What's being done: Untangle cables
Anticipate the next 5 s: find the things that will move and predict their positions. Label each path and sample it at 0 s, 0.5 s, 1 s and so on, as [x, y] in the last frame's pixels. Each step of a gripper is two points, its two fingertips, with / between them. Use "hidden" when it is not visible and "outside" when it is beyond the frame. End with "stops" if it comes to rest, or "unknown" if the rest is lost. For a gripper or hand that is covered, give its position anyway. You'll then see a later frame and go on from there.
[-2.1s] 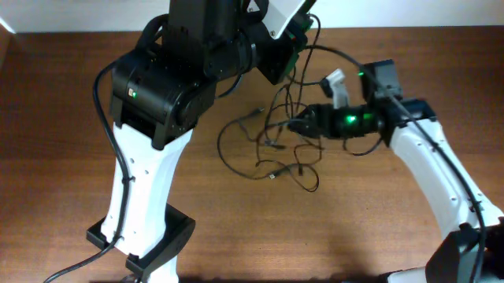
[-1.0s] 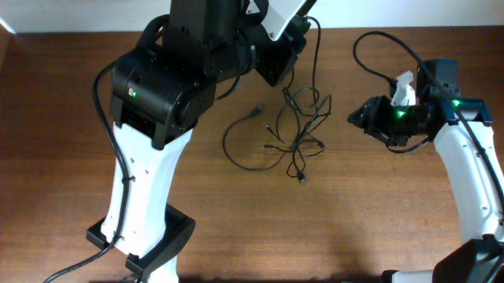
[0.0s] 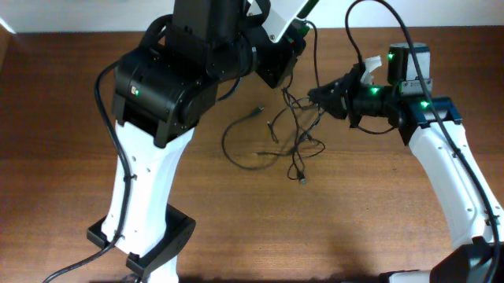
thick black cable: [270, 145] [276, 141] [286, 143] [290, 144] [290, 144] [290, 144] [290, 145] [291, 148] [292, 149] stops
long black cable: [298, 94] [161, 90] [240, 96] [262, 128] [258, 130] [258, 128] [257, 127] [260, 96] [264, 86] [257, 85] [187, 86]
thin black cable: [296, 132] [217, 138] [247, 136] [251, 143] [250, 142] [250, 141] [251, 141] [272, 130] [288, 127] [283, 129] [301, 132]
robot's left gripper: [305, 31]/[305, 31] [73, 12]/[73, 12] outside [259, 43]/[301, 72] [202, 81]/[240, 87] [217, 104]/[233, 103] [229, 108]/[229, 108] [249, 37]/[249, 37] [261, 41]/[261, 41] [261, 42]/[261, 42] [139, 0]/[139, 0]
robot's right gripper: [310, 93]/[311, 96] [341, 120]/[341, 120] [344, 127]/[344, 127] [343, 126]/[345, 127] [342, 127]/[346, 130] [342, 126]/[347, 130] [341, 130]/[347, 134] [344, 98]/[357, 99] [311, 96]/[323, 103] [254, 88]/[264, 101] [287, 131]/[287, 131]

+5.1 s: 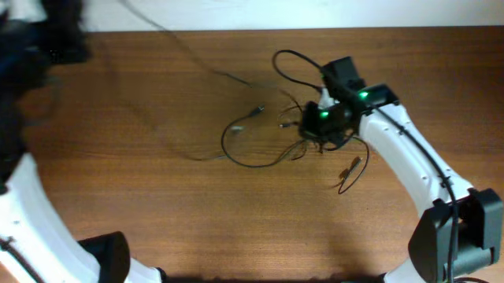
thick black cable: [295, 150] [295, 149] [295, 149] [297, 150] [312, 159] stops
long black cable: [169, 86] [106, 94] [89, 138] [87, 149] stops
thin black cable: [306, 132] [321, 128] [321, 128] [316, 126] [323, 114] [320, 117] [321, 119] [302, 127] [171, 135] [64, 146] [49, 166]
robot's left gripper: [75, 3]/[75, 3] outside outside [59, 56]/[102, 39] [231, 55]/[260, 77] [299, 65]/[303, 87] [340, 80]/[339, 103] [340, 91]/[340, 91] outside [26, 78]/[68, 53] [194, 68]/[235, 82]
robot's right gripper: [305, 133]/[305, 133] [342, 131]/[342, 131] [343, 132]/[343, 133] [321, 118]/[321, 118] [329, 71]/[329, 71] [331, 53]/[331, 53] [331, 55]/[331, 55] [332, 61]/[345, 68] [338, 83]/[360, 93] [338, 88]/[361, 97] [338, 89]/[362, 97]

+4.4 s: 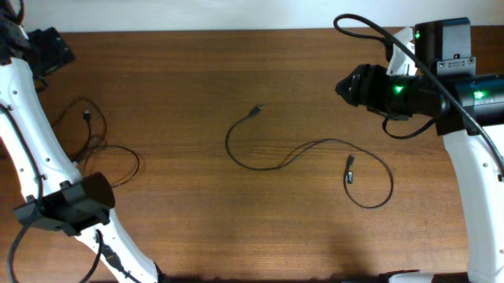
thick black cable: [315, 160] [315, 160] [315, 160] [315, 160] [314, 160] [314, 160] [278, 95] [197, 68] [125, 115] [96, 134] [96, 134]
thin black cable: [67, 141] [52, 162] [38, 182] [38, 182] [38, 182] [38, 182] [38, 182] [38, 182] [38, 182] [38, 182] hidden
robot's left gripper: [22, 82]/[64, 58] [160, 58]/[207, 61] [252, 113]/[274, 136] [282, 140]/[300, 163] [292, 141]/[306, 160] [297, 153]/[297, 153] [278, 53]/[278, 53] [140, 39]/[140, 39] [37, 97]/[38, 96] [32, 71]/[77, 48] [76, 110]/[121, 90]
robot's right gripper: [338, 88]/[361, 97] [338, 89]/[361, 97] [339, 92]/[363, 99] [339, 93]/[363, 100] [339, 93]/[363, 100] [339, 94]/[363, 101] [339, 94]/[363, 101] [340, 95]/[364, 101] [340, 94]/[365, 100] [340, 94]/[365, 101] [370, 147]/[407, 151]

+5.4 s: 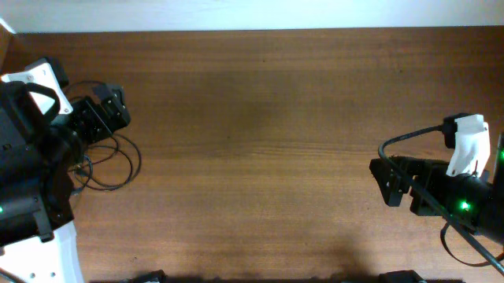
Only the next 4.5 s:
robot's left gripper: [76, 110]/[121, 90] [77, 111]/[121, 91] [78, 111]/[122, 91] [78, 111]/[122, 91] [78, 111]/[122, 91] [118, 194]/[158, 177] [126, 170]/[164, 162] [135, 175]/[173, 170] [134, 175]/[172, 170] unknown
robot's right gripper: [372, 164]/[418, 167] [381, 133]/[432, 130] [363, 170]/[405, 164] [357, 172]/[398, 167] stops

